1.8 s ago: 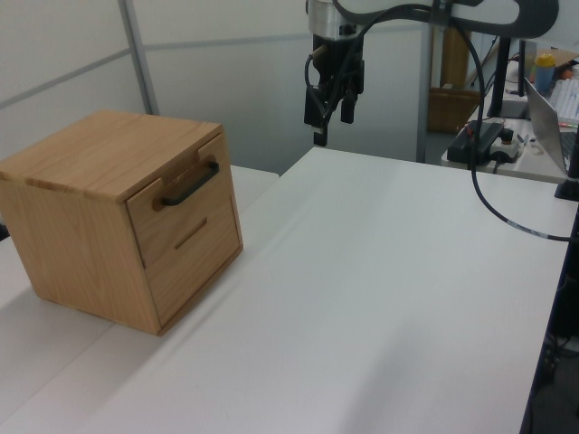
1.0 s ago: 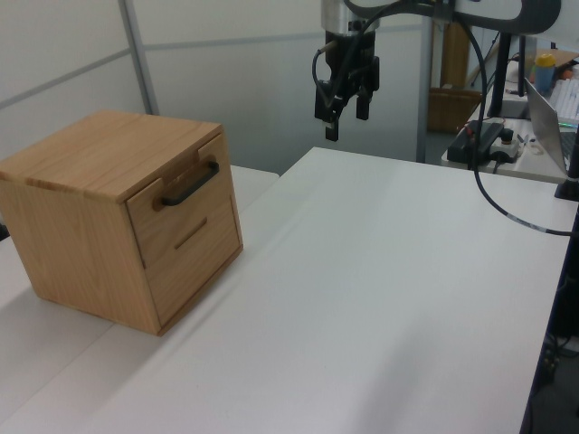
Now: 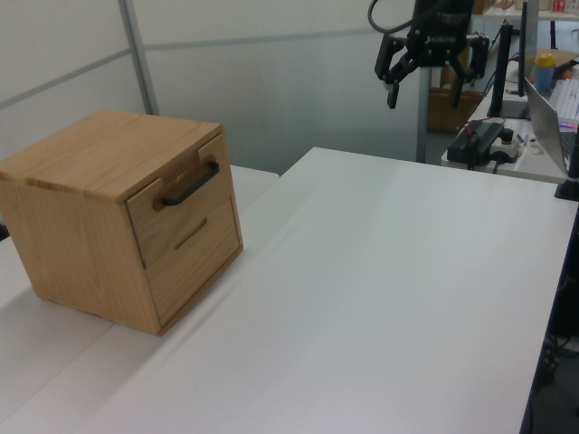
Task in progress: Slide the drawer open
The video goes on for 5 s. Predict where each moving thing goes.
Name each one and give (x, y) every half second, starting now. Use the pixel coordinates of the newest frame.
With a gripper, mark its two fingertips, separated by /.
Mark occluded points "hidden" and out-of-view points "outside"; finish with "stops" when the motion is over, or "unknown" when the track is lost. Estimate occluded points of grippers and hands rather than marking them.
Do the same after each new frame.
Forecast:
wooden drawer with black handle: (141, 187) (141, 187) (141, 187) (141, 187) (141, 187) (141, 187) (141, 187) (141, 187) (149, 189) (162, 193) (164, 193)
gripper: (446, 105)/(390, 108) (419, 133)/(365, 112) (353, 156)/(315, 121) (271, 179)/(241, 142) (227, 192)/(199, 156) (210, 210)/(180, 177) (199, 210)/(181, 194) (186, 203)/(180, 198) (193, 204)/(186, 199) (218, 201)/(211, 197) (234, 198)/(229, 195)

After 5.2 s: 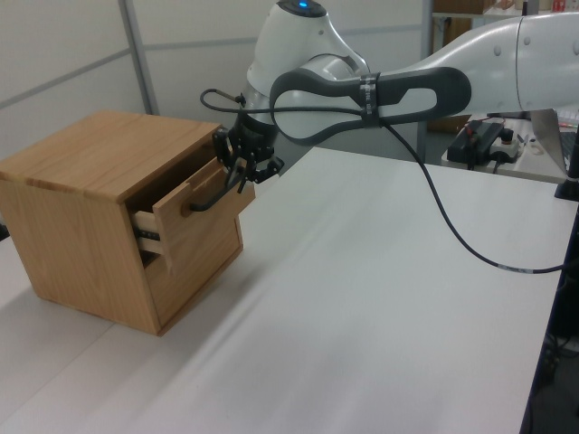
wooden drawer with black handle: (164, 193) (164, 193) (164, 193) (168, 195) (176, 197) (201, 203) (222, 208) (230, 210) (240, 212) stops
gripper: (234, 197)/(223, 191) (240, 208)/(207, 190) (241, 211)/(211, 197) (227, 202)/(220, 198) (234, 203)/(227, 199) (267, 212)/(260, 210) (293, 216)/(285, 214) (304, 212)/(297, 211) (314, 211)/(306, 210) (319, 174)/(298, 170) (336, 151)/(288, 152)

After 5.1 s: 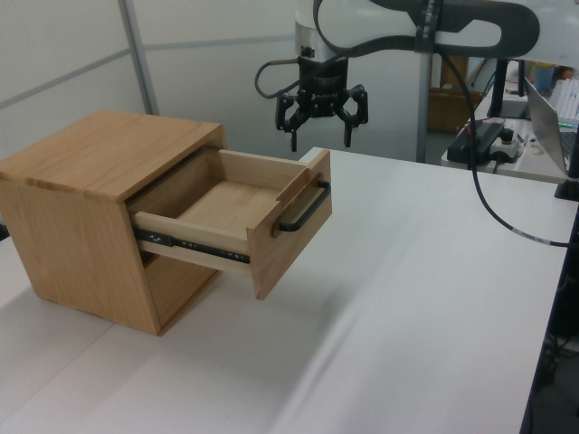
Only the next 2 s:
gripper: (339, 148)/(290, 153) (333, 140)/(296, 158) (332, 143)/(310, 168) (337, 146)/(317, 171) (336, 153)/(316, 178)

